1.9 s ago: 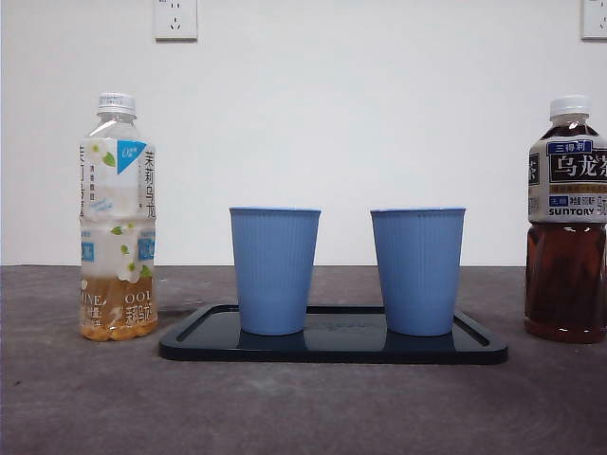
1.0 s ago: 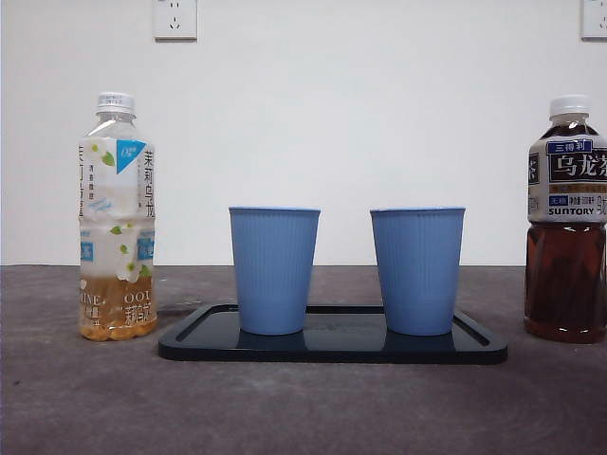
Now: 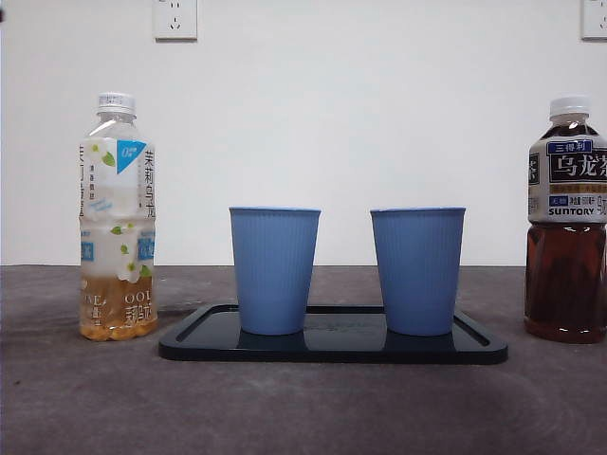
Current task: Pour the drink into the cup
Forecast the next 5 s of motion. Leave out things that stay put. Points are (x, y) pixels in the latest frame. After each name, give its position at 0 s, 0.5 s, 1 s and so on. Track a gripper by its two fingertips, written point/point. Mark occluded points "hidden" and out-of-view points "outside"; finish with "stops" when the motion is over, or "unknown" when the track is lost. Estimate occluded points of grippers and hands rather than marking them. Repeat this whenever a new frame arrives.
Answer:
dark oolong tea bottle: (567, 223) (567, 223) (567, 223) (567, 223) (567, 223) (567, 223) (567, 223) (567, 223) (567, 223) (577, 205) (574, 159)
left gripper: (2, 12)/(2, 20) (52, 22)/(48, 34) (78, 18)/(59, 47) (92, 2)/(44, 72) (96, 15)/(45, 92) (108, 32)/(57, 108) (114, 41)/(61, 117) stops
right gripper: outside (577, 31)/(582, 43) (573, 33)/(603, 60) (563, 36)/(605, 82) (563, 82)/(605, 121) (540, 146)/(605, 168) (524, 194)/(603, 205) (516, 206)/(594, 216) (526, 213)/(579, 219) (541, 201)/(585, 204) (546, 167)/(581, 160)

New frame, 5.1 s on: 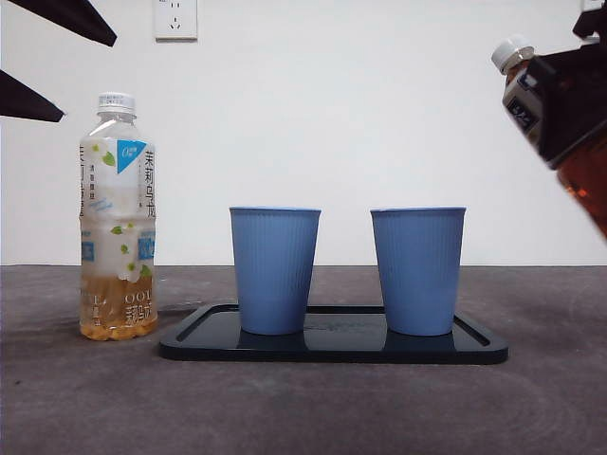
dark oolong tea bottle: (573, 148) (563, 123) (553, 147) (559, 154) (556, 151) (538, 118) (544, 101) (563, 153) (558, 210) (559, 224) (560, 224)
left gripper: (114, 42)/(62, 118) (120, 39)/(67, 117) (120, 38)/(68, 116) (121, 34)/(71, 113) (121, 32)/(71, 112) (118, 38)/(66, 119) (111, 48)/(59, 130) (109, 52)/(62, 127) (109, 52)/(63, 125) (109, 52)/(63, 125) (97, 94)/(37, 146)
right gripper: (546, 159)/(579, 150) (544, 150)/(566, 128) (546, 182)/(554, 151) (566, 189)/(562, 158) (566, 185)/(559, 155) (513, 139)/(540, 112) (500, 102)/(550, 94) (522, 150)/(572, 154) (518, 202)/(567, 208) (502, 192)/(579, 204) (526, 140)/(602, 160)

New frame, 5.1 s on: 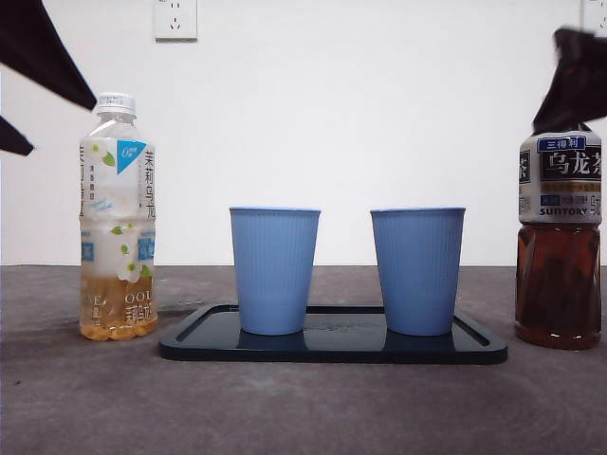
yellow jasmine tea bottle: (118, 221) (118, 221) (118, 221) (118, 221) (117, 221) (98, 181) (113, 158) (128, 172) (134, 174) (134, 163) (133, 157)
left gripper: (94, 105)/(30, 152) (133, 194)/(50, 216) (173, 211)/(97, 224) (159, 226)/(100, 231) (155, 234)/(98, 220) (127, 201)/(79, 171) (135, 183)/(109, 151) (142, 203)/(132, 167) (137, 208)/(140, 171) (131, 195)/(140, 161) (127, 189)/(139, 155)

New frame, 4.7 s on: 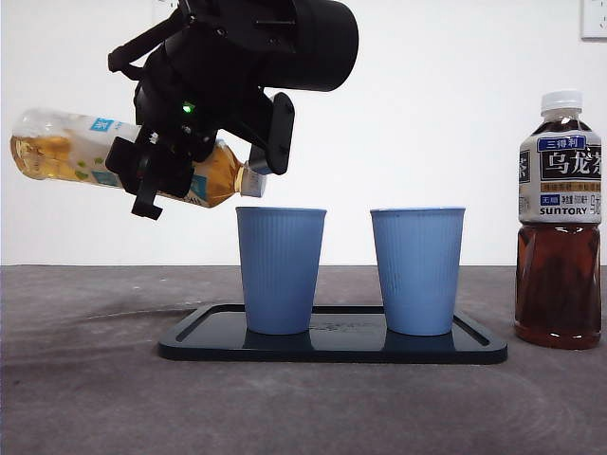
yellow jasmine tea bottle: (133, 159) (133, 155) (129, 153) (111, 118) (89, 74) (81, 133) (96, 188) (109, 209) (112, 211) (114, 216) (116, 221)
left gripper: (129, 191)/(139, 157) (126, 188)/(138, 153) (130, 185)/(137, 150) (140, 140)/(98, 101) (128, 85)/(67, 67) (122, 146)/(58, 144) (134, 199)/(76, 203) (146, 216)/(91, 221) (154, 217)/(90, 222) (139, 162)/(64, 174) (124, 110)/(40, 128)

